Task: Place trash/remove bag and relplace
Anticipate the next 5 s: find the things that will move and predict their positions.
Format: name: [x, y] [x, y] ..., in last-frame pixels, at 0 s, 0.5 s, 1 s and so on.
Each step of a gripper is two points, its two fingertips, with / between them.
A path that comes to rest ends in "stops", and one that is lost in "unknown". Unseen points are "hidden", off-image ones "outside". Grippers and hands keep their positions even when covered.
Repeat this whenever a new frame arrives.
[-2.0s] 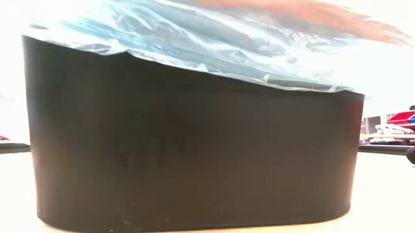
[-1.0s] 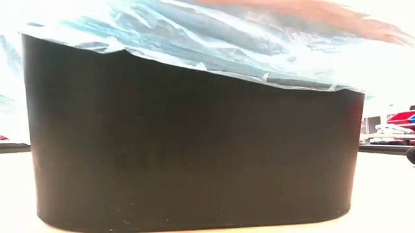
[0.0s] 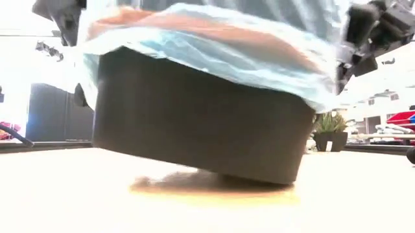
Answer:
black trash bin: [209, 84] [185, 87] [185, 87] [185, 87] [185, 87] [185, 87] [163, 92] [141, 103] [133, 109] stops
light blue trash bag: [213, 42] [182, 56] [182, 56] [182, 58] [182, 58] [182, 58] [160, 56] [157, 48] [161, 44] stops
left gripper: [107, 81]/[101, 113] [102, 120]/[96, 141] [99, 102]/[94, 120] [101, 74]/[94, 91] outside outside outside outside outside outside outside
right gripper: [308, 87]/[303, 116] [265, 104]/[261, 133] [273, 97]/[270, 127] [305, 87]/[302, 116] [279, 107]/[279, 126] [250, 123]/[253, 141] outside outside outside outside outside

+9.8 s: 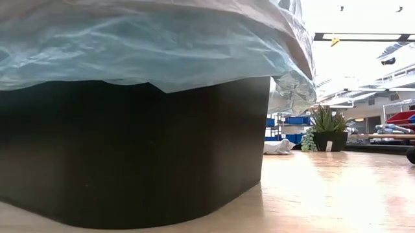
black trash bin: [133, 109] [133, 109] [133, 109] [140, 106] [157, 100] [164, 97] [165, 96] [185, 90] [201, 88] stops
light blue trash bag: [161, 44] [161, 44] [161, 44] [162, 48] [164, 57] [166, 61] [168, 62] [188, 61] [204, 63] stops
left gripper: outside outside outside outside outside outside [31, 96]/[27, 101] [67, 95]/[63, 99] [46, 83]/[43, 88] [49, 68]/[42, 79] [89, 78]/[77, 94]

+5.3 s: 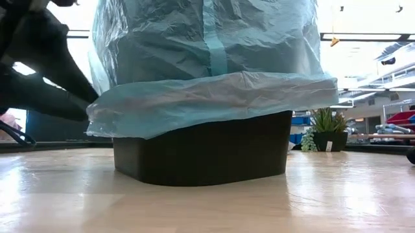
black trash bin: [202, 89] [202, 89] [202, 89] [203, 89] [204, 89] [204, 89] [195, 87] [150, 81] [117, 93] [117, 93] [123, 84]
light blue trash bag: [206, 65] [206, 65] [206, 65] [208, 65] [210, 65] [198, 56] [184, 35] [212, 34] [209, 32] [222, 32] [238, 34]
left gripper: [102, 103]/[88, 118] [101, 94]/[97, 111] [102, 100]/[97, 119] [108, 110]/[102, 127] [110, 117]/[105, 130] [87, 95]/[82, 106] outside outside outside outside outside

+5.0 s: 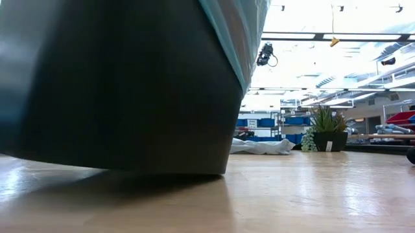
black trash bin: [123, 84] [120, 93] [112, 106] [127, 80] [126, 87] [136, 85] [146, 84] [155, 98] [165, 110] [182, 92] [207, 116]
light blue trash bag: [238, 34] [234, 31] [221, 28] [251, 31] [257, 29] hidden hidden hidden hidden hidden hidden

